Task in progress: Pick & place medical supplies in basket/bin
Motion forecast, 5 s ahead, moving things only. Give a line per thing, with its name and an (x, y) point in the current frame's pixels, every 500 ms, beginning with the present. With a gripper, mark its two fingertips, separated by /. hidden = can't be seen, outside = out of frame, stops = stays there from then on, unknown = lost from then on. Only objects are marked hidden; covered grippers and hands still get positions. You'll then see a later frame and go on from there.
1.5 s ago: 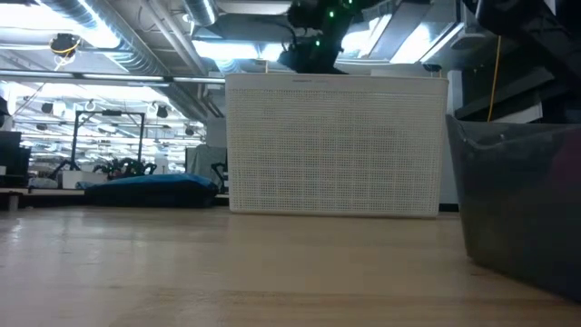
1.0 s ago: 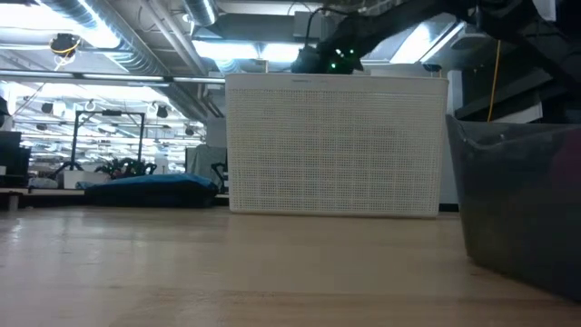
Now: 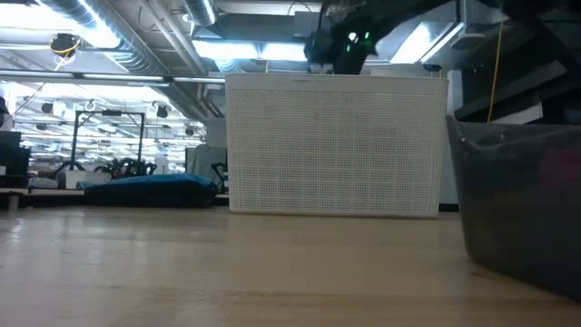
right gripper: (323, 123)/(350, 125) outside outside outside outside outside outside outside (423, 15)/(430, 17) (426, 19)/(432, 18) (429, 25)/(434, 20)

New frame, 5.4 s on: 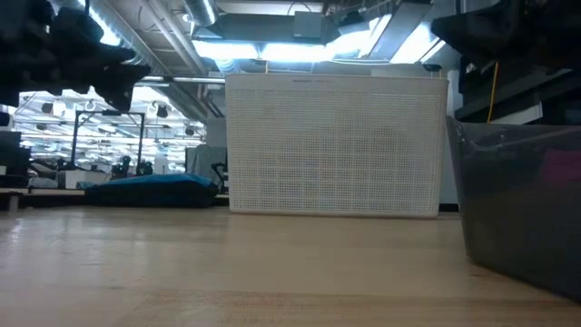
left gripper: (151, 70)/(136, 55) (120, 49)/(98, 31) (101, 46)/(78, 28) (98, 47)/(74, 30) (89, 41)/(61, 21) (73, 47)/(56, 20) (56, 54)/(52, 19) (70, 72)/(72, 36) (85, 72)/(85, 37) (95, 74)/(94, 39) (100, 84)/(99, 49)
right gripper: (431, 29)/(436, 21) (445, 17)/(450, 10) (457, 7)/(461, 2) outside outside outside (479, 67)/(485, 62) (478, 73)/(483, 67) (479, 76)/(484, 69) stops

